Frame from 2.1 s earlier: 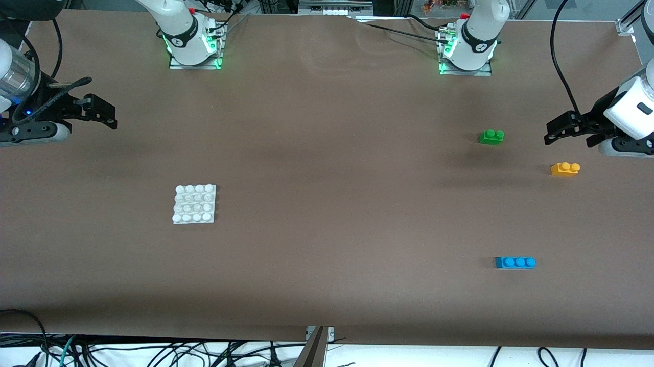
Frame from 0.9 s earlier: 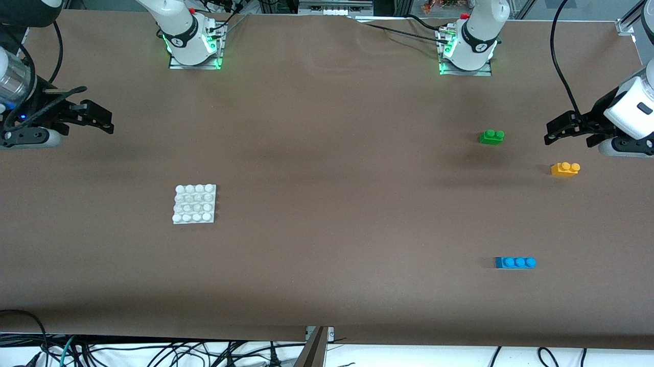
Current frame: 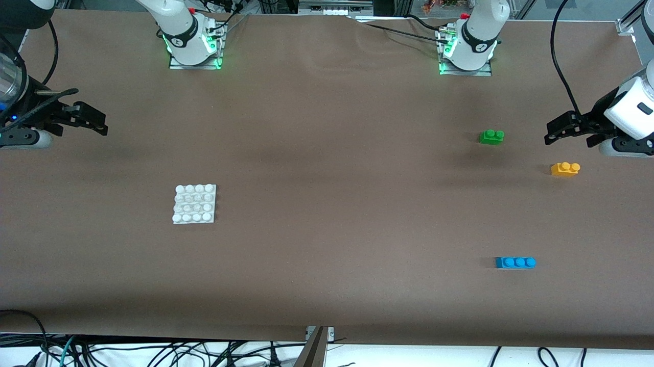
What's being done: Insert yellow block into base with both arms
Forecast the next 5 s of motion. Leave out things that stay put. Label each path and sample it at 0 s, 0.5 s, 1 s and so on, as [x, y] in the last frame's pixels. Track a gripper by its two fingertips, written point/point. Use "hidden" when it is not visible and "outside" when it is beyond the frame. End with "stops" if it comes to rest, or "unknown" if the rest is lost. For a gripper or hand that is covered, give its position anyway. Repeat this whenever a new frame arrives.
robot's right gripper: [64, 132]/[104, 131] [63, 133]/[104, 132] [63, 133]/[104, 132] [70, 137]/[109, 136] [103, 164]/[140, 161] [141, 196]/[171, 194] [159, 200]/[185, 200] [159, 204]/[184, 205] [162, 206]/[187, 207] stops

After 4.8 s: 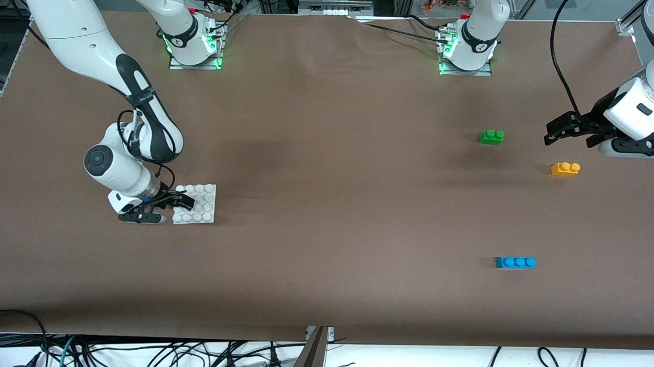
white studded base: [194, 204] [195, 203] [196, 203] [209, 202] [225, 201] [256, 194] [289, 188] [314, 181] [336, 173] [346, 169] [346, 169]
robot's right gripper: [165, 206]/[189, 208] [168, 207]/[191, 208] [176, 208]/[193, 209] [183, 208]/[200, 208] [204, 205]/[220, 206] [234, 199]/[250, 201] [269, 189]/[285, 191] [301, 184]/[317, 187] [322, 174]/[339, 176] [328, 171]/[344, 173] [317, 178]/[341, 182]

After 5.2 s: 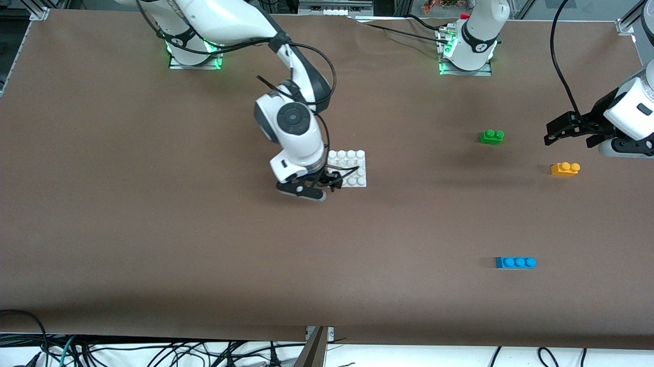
yellow block: [565, 169] [565, 169] [565, 169] [565, 169] [565, 169] [565, 169] [565, 169] [565, 169] [565, 169] [562, 167] [537, 166]
robot's left gripper: [547, 141]/[586, 143] [547, 141]/[586, 143] [557, 142]/[595, 141] [588, 151]/[626, 148] [600, 165]/[635, 163] [586, 166]/[617, 165] [566, 167]/[594, 167] [559, 167]/[586, 167] [561, 168]/[579, 168] [562, 168]/[581, 169] [538, 164]/[558, 167]
robot's right gripper: [302, 183]/[330, 189] [222, 179]/[255, 183] [141, 138]/[178, 138] [101, 128]/[138, 125] [99, 126]/[138, 123] [79, 126]/[120, 124] [71, 125]/[113, 125] stops

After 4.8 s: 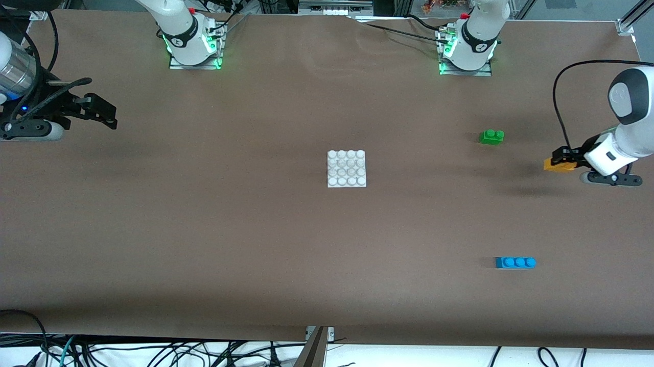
yellow block: [559, 164] [500, 169] hidden hidden hidden hidden hidden hidden [347, 158] stops
robot's left gripper: [553, 162]/[574, 164] [487, 166]/[508, 167] [399, 153]/[419, 153] [353, 148]/[372, 148] [343, 157]/[361, 156] [339, 158]/[356, 156] stops

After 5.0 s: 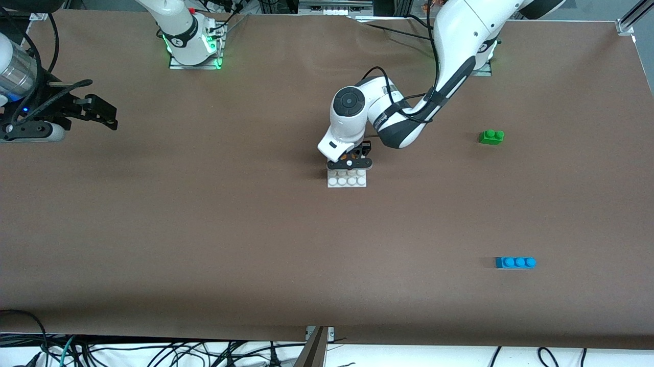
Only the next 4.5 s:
robot's left gripper: [337, 158]/[355, 157] [338, 159]/[355, 159] [336, 160]/[359, 159] [341, 157]/[370, 154] [398, 156]/[433, 153] [474, 172]/[512, 169] [523, 163]/[562, 161] [539, 145]/[578, 144] stops

